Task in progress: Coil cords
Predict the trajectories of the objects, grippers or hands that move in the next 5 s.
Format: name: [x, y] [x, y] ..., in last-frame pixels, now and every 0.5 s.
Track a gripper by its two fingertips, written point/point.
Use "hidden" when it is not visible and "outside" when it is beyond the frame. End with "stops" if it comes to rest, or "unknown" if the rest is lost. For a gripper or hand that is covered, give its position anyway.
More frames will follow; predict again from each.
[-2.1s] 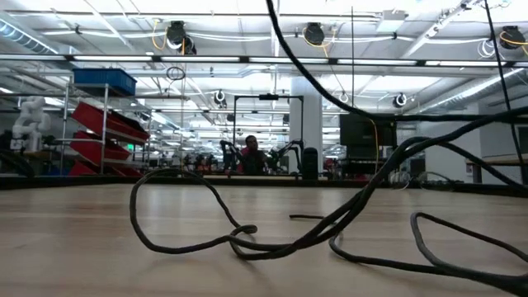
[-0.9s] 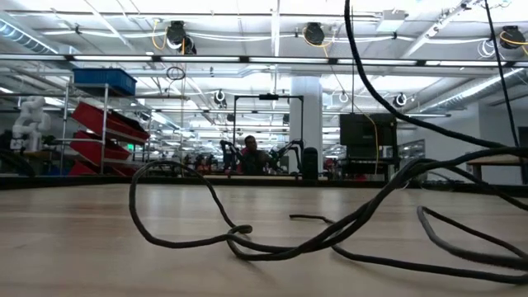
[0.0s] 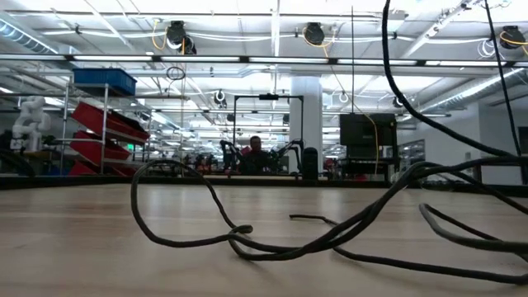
black cord: [381, 201] [377, 205] [374, 209] [374, 211] [376, 210] stops

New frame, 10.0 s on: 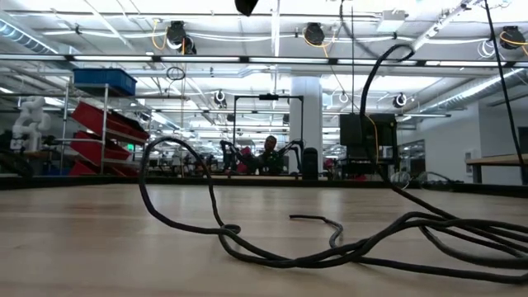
black cord: [378, 208] [356, 200] [324, 169] [295, 149] [282, 135] [255, 119] [255, 113] [247, 101] [223, 102] [200, 107] [219, 131]

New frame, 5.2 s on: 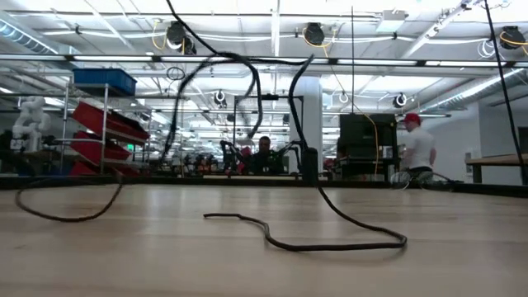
black cord: [227, 140] [252, 172] [260, 181] [264, 186] [289, 206] [287, 206] [287, 205] stops

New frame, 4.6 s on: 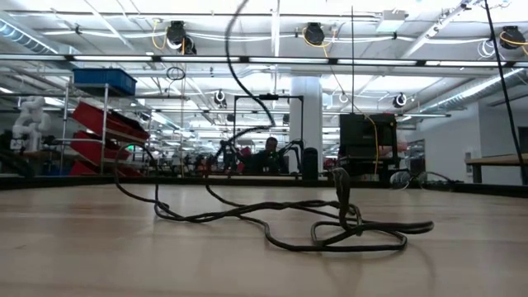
black cord: [285, 204] [283, 203] [282, 203] [281, 203] [283, 206] [329, 206] [375, 206] [415, 203] [430, 189] [430, 172] [375, 144]
right gripper: outside outside [215, 4]/[227, 29] [207, 23]/[217, 41] [201, 73]/[205, 79] outside outside outside outside outside outside

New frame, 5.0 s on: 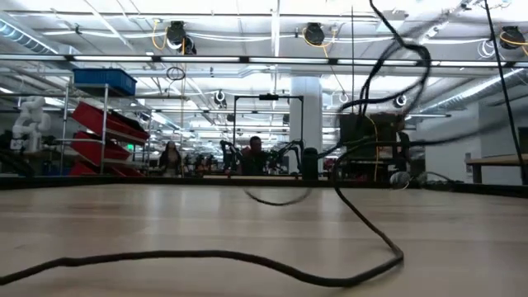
black cord: [375, 144] [388, 153] [389, 148] [388, 140] [386, 143] [399, 147] [414, 149] [431, 151] [447, 152] [446, 137] [433, 111]

